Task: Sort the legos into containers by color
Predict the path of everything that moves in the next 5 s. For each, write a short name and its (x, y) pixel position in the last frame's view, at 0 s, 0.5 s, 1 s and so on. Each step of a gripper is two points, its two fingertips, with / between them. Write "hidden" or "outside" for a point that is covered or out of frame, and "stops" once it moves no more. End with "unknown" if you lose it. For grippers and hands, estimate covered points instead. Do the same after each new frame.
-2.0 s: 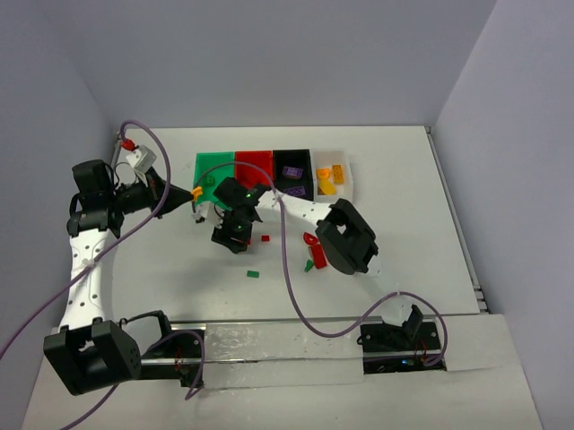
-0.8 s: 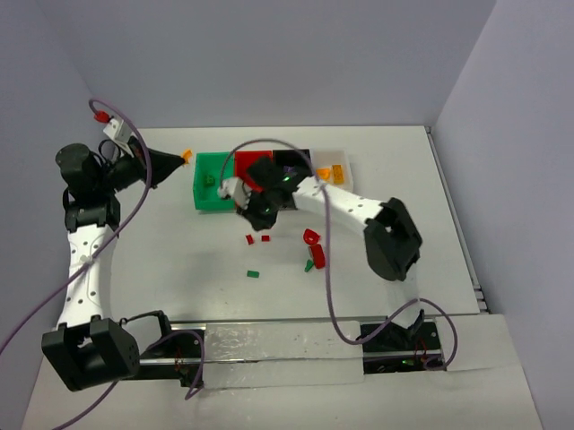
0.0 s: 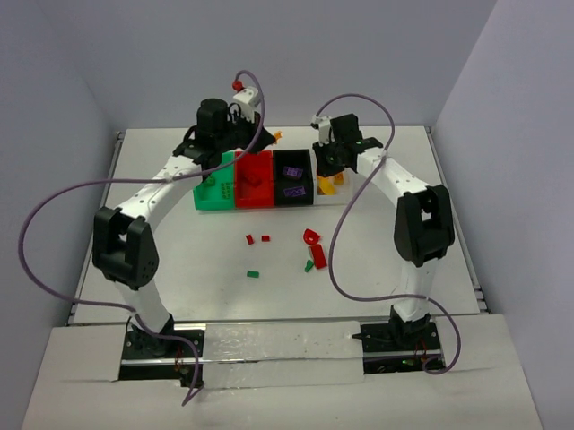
small orange lego: (277, 136) (304, 144) (334, 153) (334, 176) hidden hidden (332, 179) hidden hidden hidden hidden
long red lego brick: (318, 256) (318, 256) (318, 256) (318, 256) (318, 256) (318, 256) (318, 257) (312, 243) (291, 225) (273, 226) (270, 228)
square green lego brick: (311, 253) (311, 253) (311, 253) (311, 253) (311, 253) (311, 253) (309, 253) (304, 238) (282, 219) (263, 220) (260, 222)
robot's left gripper: (275, 138)/(275, 138) (298, 143)/(298, 143) (330, 154)/(330, 154) (326, 157)/(337, 164) (303, 148)/(315, 156) (218, 167)/(236, 178) (213, 181)/(230, 191) (214, 187)/(232, 197) (241, 202)/(246, 216) (256, 214)/(256, 230) (259, 215)/(259, 226)
robot's right gripper: (320, 172)/(323, 171) (319, 176)/(338, 169) (358, 148)/(388, 142) (357, 169)/(385, 165) (329, 208)/(352, 196) (309, 251)/(327, 239) (308, 257)/(323, 247) (312, 253)/(320, 247) (287, 221)/(290, 214) (273, 226)/(275, 219) (268, 229)/(269, 221)

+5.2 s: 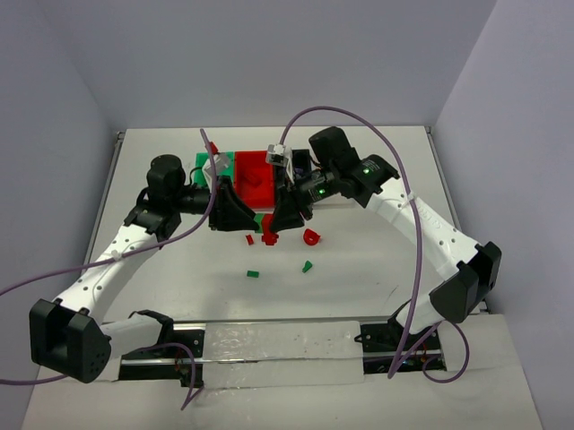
long red lego brick: (269, 229) (270, 228) (269, 228) (269, 228) (270, 221) (274, 210) hidden hidden (254, 188) stops
square green lego brick: (258, 223) (259, 222) (259, 221) (258, 222) (241, 215) (215, 202) hidden hidden (205, 195) stops
robot's left gripper: (260, 221)/(259, 224) (260, 218)/(260, 223) (260, 217)/(260, 222) (261, 219)/(260, 225) (248, 215)/(248, 220) (207, 186)/(213, 189) (200, 167)/(208, 169) (206, 165)/(214, 166) (200, 152)/(223, 159) (249, 230)/(252, 254) (253, 262)/(252, 283)
robot's right gripper: (269, 229)/(270, 221) (265, 232)/(268, 218) (265, 227)/(267, 219) (265, 229)/(266, 221) (265, 227)/(267, 219) (261, 189)/(266, 182) (244, 164)/(253, 159) (239, 170)/(253, 162) (244, 169)/(264, 159) (314, 194)/(337, 178) (327, 221)/(350, 208)

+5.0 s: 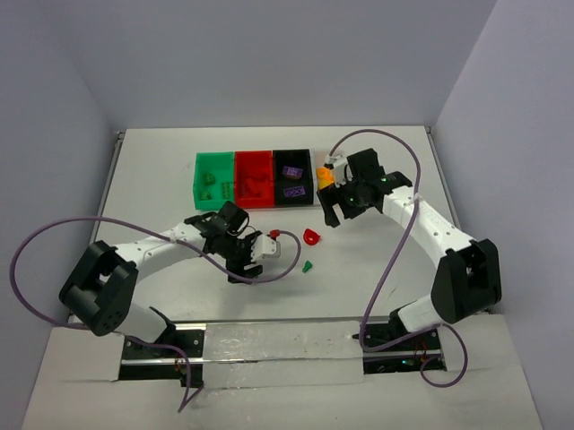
flat green lego: hidden (253, 274) hidden hidden hidden hidden hidden (213, 191) stops
rounded red lego: (311, 236) (311, 236) (311, 236) (311, 236) (311, 236) (311, 239) hidden hidden (251, 186) stops
robot's left gripper: (253, 261)/(252, 283) (256, 267)/(255, 278) (253, 273)/(253, 273) (253, 246)/(253, 246) (244, 235)/(244, 235) (216, 195)/(216, 195) (211, 167)/(211, 167) (203, 152)/(222, 157) (196, 148)/(219, 156) (213, 200)/(223, 216) (244, 227)/(239, 247)
robot's right gripper: (326, 222)/(350, 209) (323, 229)/(347, 216) (311, 236)/(333, 221) (301, 242)/(321, 226) (306, 242)/(315, 234) (289, 213)/(298, 205) (244, 155)/(255, 149) (243, 167)/(253, 161) (238, 182)/(259, 169) (269, 186)/(291, 170) (321, 247)/(337, 229)

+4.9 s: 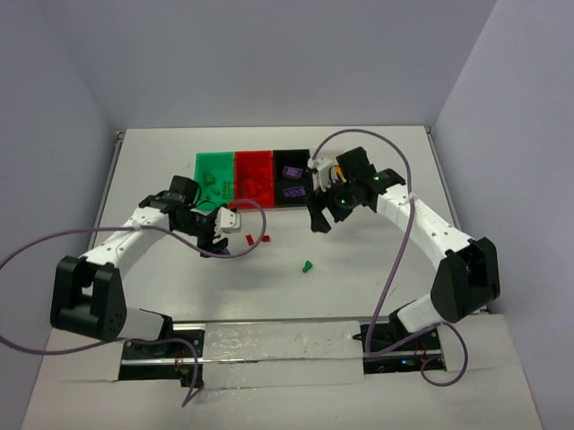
small red lego: (249, 239) hidden hidden hidden hidden hidden hidden (257, 185) stops
robot's left gripper: (232, 233)/(231, 254) (253, 228)/(244, 244) (254, 239)/(246, 250) (248, 247)/(246, 250) (263, 181)/(263, 184) (252, 173)/(260, 185) (276, 190)/(284, 205) (301, 274)/(306, 288) (305, 270)/(310, 279) (308, 261)/(308, 261) (288, 250)/(288, 250)
robot's right gripper: (312, 228)/(331, 212) (331, 257)/(345, 237) (333, 258)/(347, 238) (334, 259)/(347, 239) (333, 260)/(346, 240) (334, 265)/(347, 246) (342, 259)/(359, 244) (356, 247)/(378, 239) (358, 245)/(381, 237) (358, 240)/(382, 232) (355, 233)/(378, 225)

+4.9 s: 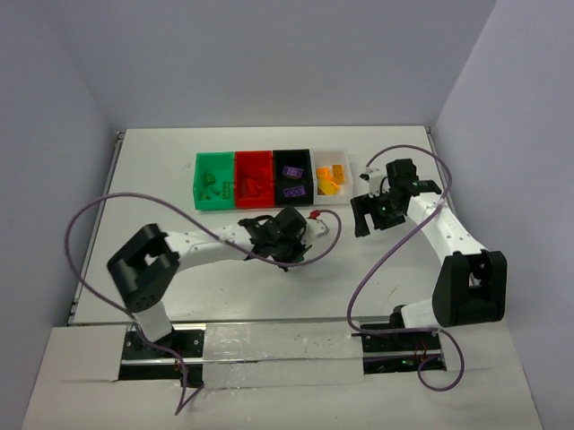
small red lego: hidden (265, 238) (265, 238) (265, 238) hidden hidden hidden hidden hidden (254, 179) (254, 179)
robot's left gripper: (294, 263)/(294, 263) (218, 198)/(218, 198) (207, 174)/(210, 174) (203, 166)/(218, 171) (199, 148)/(213, 154) (203, 152)/(215, 158) (201, 150)/(214, 156) (180, 143)/(197, 146) (164, 137)/(188, 137) (158, 139)/(183, 136) (151, 143)/(179, 140)
robot's right gripper: (357, 234)/(380, 227) (345, 226)/(367, 218) (336, 223)/(357, 214) (311, 235)/(329, 219) (259, 244)/(269, 223) (262, 246)/(268, 226) (265, 248)/(267, 236) (266, 243)/(267, 239) (251, 154)/(254, 150) (250, 174)/(254, 170) (243, 180)/(264, 163)

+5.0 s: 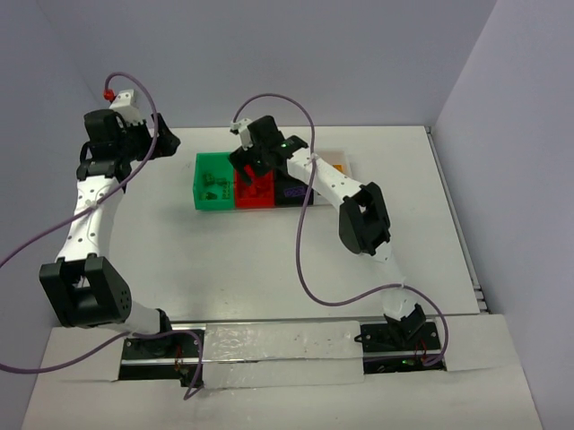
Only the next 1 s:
robot's left gripper: (151, 143)/(179, 140) (157, 152)/(186, 151) (150, 174)/(180, 173)
robot's right gripper: (243, 180)/(263, 164) (343, 134)/(374, 128) (375, 176)/(407, 175)

